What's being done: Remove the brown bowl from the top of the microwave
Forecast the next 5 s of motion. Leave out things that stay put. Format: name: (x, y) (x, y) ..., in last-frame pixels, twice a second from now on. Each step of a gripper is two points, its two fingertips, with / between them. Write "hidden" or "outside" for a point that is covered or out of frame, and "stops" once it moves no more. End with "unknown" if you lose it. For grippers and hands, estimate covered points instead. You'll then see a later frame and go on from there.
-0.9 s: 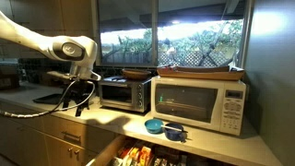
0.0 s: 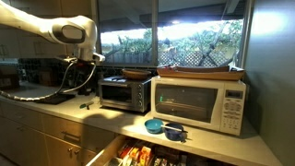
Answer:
brown bowl: (136, 74) (136, 74) (136, 74) (136, 74) (136, 74) (136, 74) (136, 74) (136, 74) (135, 71) (131, 67) (110, 57)
gripper: (87, 97)/(78, 93) (96, 63)/(92, 59) (100, 62)/(97, 59) (116, 67)/(118, 62) (126, 69)/(131, 64) (132, 74)/(138, 69) (132, 76)/(136, 71) (130, 77)/(133, 72) (130, 77)/(131, 75) (129, 71)/(129, 70) (114, 57)/(114, 57)

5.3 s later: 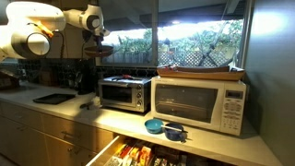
brown bowl: (99, 51) (85, 62) (86, 63) (81, 69) (71, 80) (66, 86) (67, 87) (71, 93) (75, 99) (72, 100) (71, 100)
gripper: (102, 56)/(102, 55) (85, 64)/(85, 64) (85, 63)/(85, 63) (84, 69)/(84, 68) (70, 86)/(70, 85) (67, 87)/(67, 87) (68, 88)/(68, 88) (75, 94)/(75, 94) (77, 100)/(77, 99) (75, 100)/(75, 100) (73, 101)/(73, 100)

